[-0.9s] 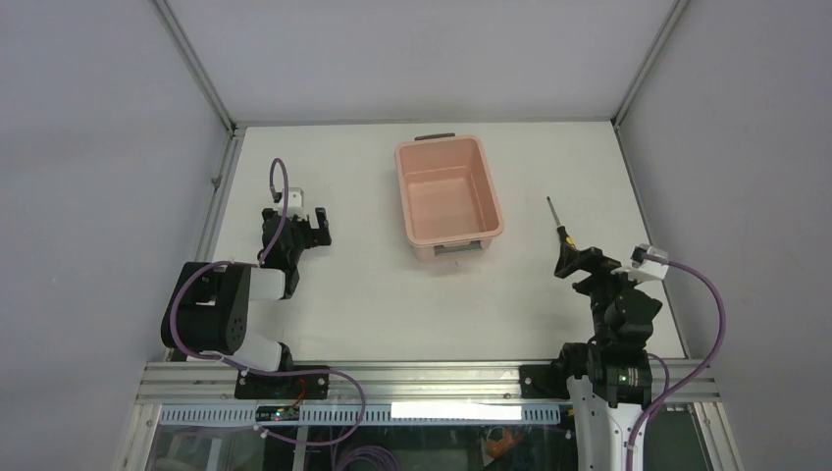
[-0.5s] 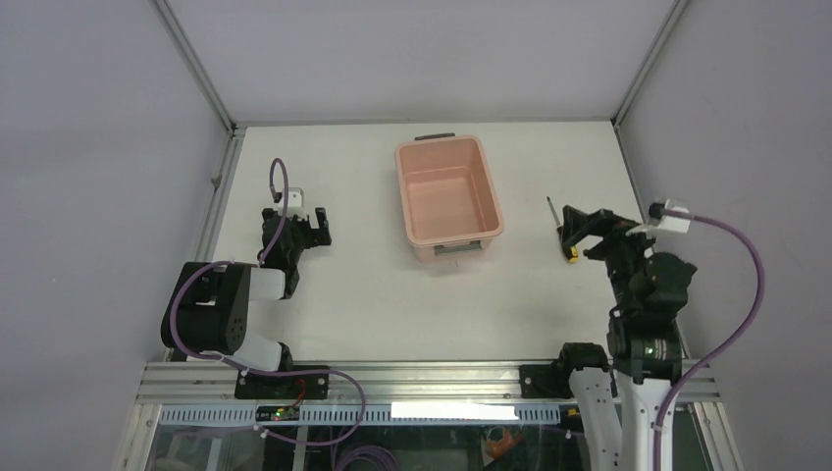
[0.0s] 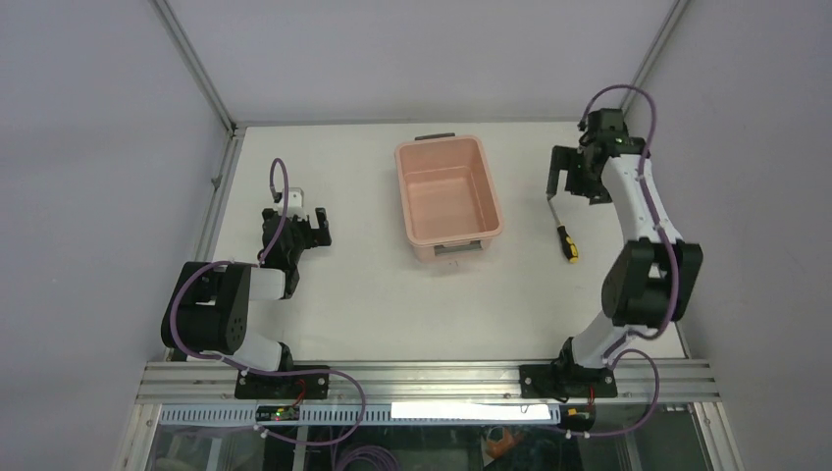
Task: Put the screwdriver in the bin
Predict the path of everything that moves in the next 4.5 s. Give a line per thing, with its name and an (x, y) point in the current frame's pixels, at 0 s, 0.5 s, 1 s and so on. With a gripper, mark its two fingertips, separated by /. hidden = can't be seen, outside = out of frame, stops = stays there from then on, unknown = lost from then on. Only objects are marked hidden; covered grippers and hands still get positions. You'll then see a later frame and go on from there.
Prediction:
black and yellow screwdriver: (562, 230) (566, 218) (573, 201) (532, 162) (457, 178) (449, 212) stops
robot's right gripper: (552, 195)/(591, 201) (555, 245)/(570, 245) (571, 217)/(577, 218) (558, 166)/(565, 168) (429, 180)/(436, 180) (447, 230)/(453, 230) (444, 227)/(461, 226) (443, 171)/(483, 168) (509, 211)/(549, 212) (525, 240)/(564, 245)

